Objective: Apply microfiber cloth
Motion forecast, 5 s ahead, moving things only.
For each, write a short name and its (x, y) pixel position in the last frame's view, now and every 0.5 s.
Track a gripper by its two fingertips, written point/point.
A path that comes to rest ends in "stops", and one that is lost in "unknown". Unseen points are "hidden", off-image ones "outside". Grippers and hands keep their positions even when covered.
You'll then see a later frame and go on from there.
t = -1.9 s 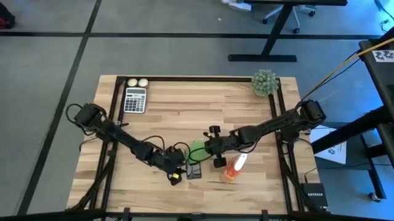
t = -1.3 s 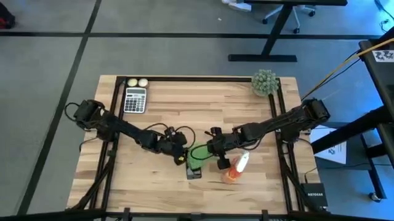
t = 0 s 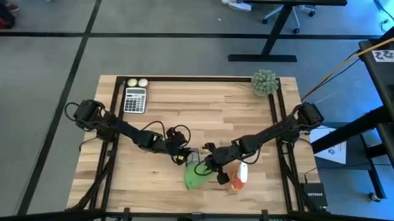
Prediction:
green microfiber cloth: (198, 176) (196, 176) (193, 168) (194, 166) (195, 165) (196, 164) (197, 168) (198, 169) (199, 171) (200, 177) (201, 179)
black smartphone: (193, 163) (193, 163) (195, 163) (196, 165) (197, 167) (199, 168) stops
orange spray bottle: (238, 177) (238, 178) (239, 182) (239, 182) (239, 181) (239, 180) (242, 181) (244, 182) (244, 182) (245, 183) (247, 184)
left gripper: (190, 157)/(191, 150) (190, 159)/(191, 152) (192, 158)/(194, 152) (191, 158)/(193, 151) (191, 158)/(193, 151) (190, 157)/(192, 150) (194, 159)/(196, 152) (196, 160)/(198, 153) stops
right gripper: (203, 169)/(201, 166) (201, 169)/(200, 166) (197, 166)/(196, 163) (198, 163)/(197, 160) (199, 161)/(198, 158) (199, 159)/(199, 156) (201, 164)/(201, 161) (202, 167)/(201, 163) (201, 167)/(200, 163) (203, 169)/(202, 166) (204, 168)/(203, 165)

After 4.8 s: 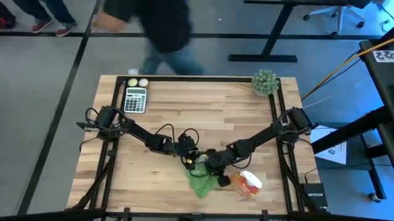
green microfiber cloth: (202, 179) (199, 179) (195, 169) (196, 168) (196, 168) (196, 171) (198, 166) (198, 169) (199, 165) (203, 156) (206, 146)
black smartphone: (201, 169) (200, 168) (199, 167) (200, 167) (200, 167) (201, 167) (201, 166) (201, 166) (203, 165) (206, 162) (209, 159)
right gripper: (205, 169)/(204, 166) (203, 168)/(202, 165) (197, 160)/(196, 157) (198, 159)/(197, 156) (198, 160)/(198, 157) (198, 163)/(197, 160) (199, 159)/(198, 156) (200, 163)/(199, 160) (202, 161)/(202, 158) (207, 154)/(207, 151) (211, 148)/(212, 145)

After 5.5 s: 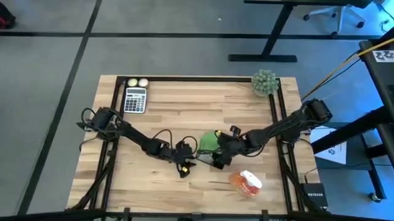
green microfiber cloth: (210, 144) (206, 154) (205, 157) (206, 160) (198, 162) (195, 155) (195, 149) (194, 147) (198, 143) (196, 149) (198, 148)
black smartphone: (210, 159) (206, 160) (205, 161) (205, 161) (199, 160) (193, 162) stops
left gripper: (196, 165)/(196, 158) (195, 161)/(196, 155) (190, 165)/(190, 158) (192, 164)/(193, 158) (189, 158)/(190, 151) (191, 163)/(192, 157) (193, 168)/(193, 162) stops
right gripper: (215, 148)/(217, 145) (210, 156)/(210, 153) (214, 155)/(214, 152) (214, 163)/(214, 160) (207, 162)/(206, 159) (203, 156)/(202, 153) (201, 151)/(201, 148) (200, 148)/(200, 145) (203, 147)/(204, 143) (201, 152)/(202, 149) (203, 150)/(204, 147)

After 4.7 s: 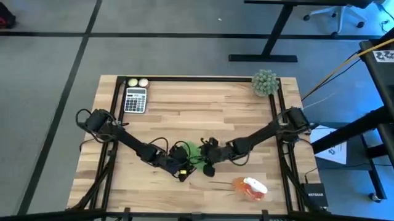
green microfiber cloth: (193, 154) (201, 144) (194, 152) (203, 144) (195, 155) (203, 149) (204, 149) (198, 153) (195, 150) (198, 170) (200, 171)
left gripper: (193, 168)/(192, 161) (194, 167)/(193, 161) (194, 168)/(193, 161) (194, 168)/(193, 161) (194, 168)/(193, 161) (194, 168)/(193, 161) (188, 169)/(187, 162) (180, 172)/(181, 165) (188, 171)/(187, 164) (190, 163)/(191, 157) (190, 164)/(192, 158)
right gripper: (198, 156)/(199, 153) (206, 146)/(207, 143) (199, 155)/(200, 152) (207, 149)/(209, 145) (200, 157)/(201, 153) (207, 152)/(208, 149) (210, 151)/(211, 148) (203, 157)/(203, 154) (199, 150)/(199, 147) (205, 166)/(204, 163) (206, 169)/(205, 165)

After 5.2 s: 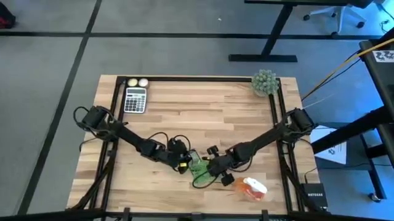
green microfiber cloth: (201, 171) (196, 168) (194, 167) (195, 167) (198, 164) (202, 153) (204, 142) (204, 137) (204, 139) (207, 138) (207, 136)
black smartphone: (197, 165) (196, 164) (196, 164) (198, 164) (200, 162) (208, 156) (213, 153) stops
left gripper: (190, 164)/(192, 158) (190, 164)/(192, 158) (190, 164)/(192, 158) (190, 164)/(192, 158) (190, 165)/(192, 159) (189, 165)/(191, 160) (188, 165)/(190, 160) (187, 161)/(186, 155) (183, 169)/(179, 164) (187, 171)/(183, 167) (189, 168)/(185, 164)
right gripper: (206, 169)/(205, 166) (201, 166)/(200, 163) (199, 165)/(198, 162) (201, 164)/(200, 161) (203, 161)/(202, 158) (206, 153)/(206, 150) (207, 142)/(207, 139) (207, 135)/(207, 132) (206, 140)/(206, 137) (206, 148)/(208, 137) (206, 147)/(209, 134)

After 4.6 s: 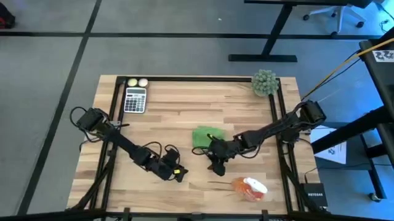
green microfiber cloth: (207, 138) (207, 135) (206, 134) (206, 134) (206, 132) (215, 124) (220, 122) stops
black smartphone: (213, 153) (213, 152) (212, 152) (212, 152) (210, 151) (209, 150) (209, 150) (209, 150) (209, 151) (208, 151) (205, 154)
left gripper: (188, 171)/(184, 167) (189, 168)/(185, 163) (191, 165)/(187, 160) (198, 163)/(194, 157) (202, 154)/(200, 148) (202, 155)/(199, 148) (195, 162)/(192, 156) (194, 160)/(191, 155) stops
right gripper: (206, 149)/(209, 137) (206, 146)/(209, 133) (205, 143)/(209, 130) (204, 141)/(207, 127) (206, 134)/(209, 125) (210, 126)/(212, 119) (211, 137)/(213, 128) (210, 139)/(213, 130) (209, 138)/(211, 129) stops

